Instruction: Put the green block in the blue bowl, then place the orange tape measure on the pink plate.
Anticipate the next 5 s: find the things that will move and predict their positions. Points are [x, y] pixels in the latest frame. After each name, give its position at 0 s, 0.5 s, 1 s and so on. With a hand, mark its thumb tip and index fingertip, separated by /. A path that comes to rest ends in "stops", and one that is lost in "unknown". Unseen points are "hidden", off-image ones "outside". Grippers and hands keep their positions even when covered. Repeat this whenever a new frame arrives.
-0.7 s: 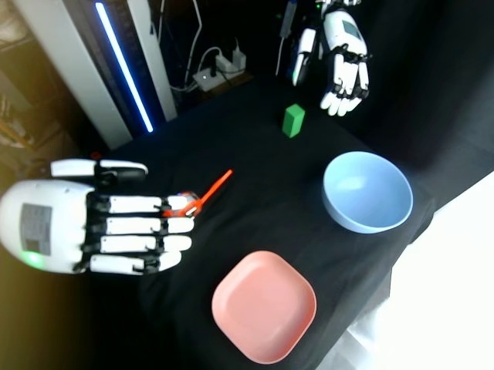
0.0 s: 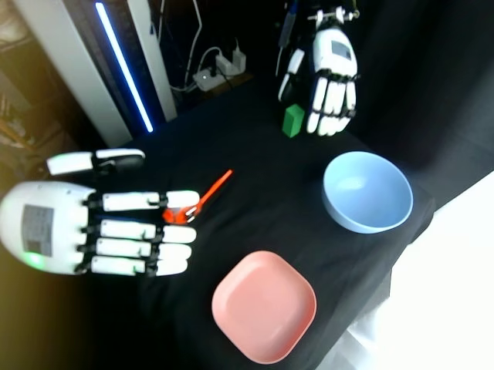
green block: [293, 121] [293, 121] [293, 119] [322, 123] [355, 148] [364, 186] [352, 198] [355, 201] stops
left robot hand: [143, 156]/[198, 198] [143, 156]/[198, 198] [145, 158]/[199, 202] [147, 164]/[200, 205] [149, 171]/[202, 209] [150, 177]/[203, 213] [150, 177]/[202, 214] [148, 175]/[203, 204] [150, 174]/[205, 195] [158, 180]/[202, 197] [168, 188]/[198, 201]
right robot hand: [281, 99]/[310, 131] [282, 110]/[297, 139] [286, 111]/[292, 137] [313, 117]/[324, 142] [343, 143]/[360, 169] [349, 179]/[372, 206] [332, 176]/[361, 209] [318, 122]/[355, 148] [278, 96]/[320, 128] [268, 92]/[311, 127] [268, 92]/[310, 128]

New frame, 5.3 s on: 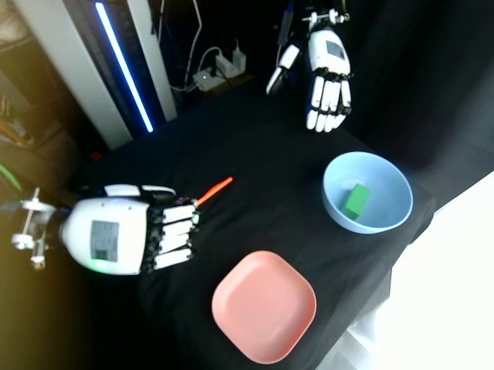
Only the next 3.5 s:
orange tape measure: [181, 211] [181, 207] [176, 203] [174, 218] [199, 239] [267, 274] [263, 291] [276, 279]
left robot hand: [174, 193]/[196, 204] [171, 195]/[206, 200] [166, 194]/[202, 198] [164, 205]/[206, 214] [189, 224]/[236, 238] [256, 258]/[299, 281] [255, 255]/[313, 288] [272, 216]/[355, 257]

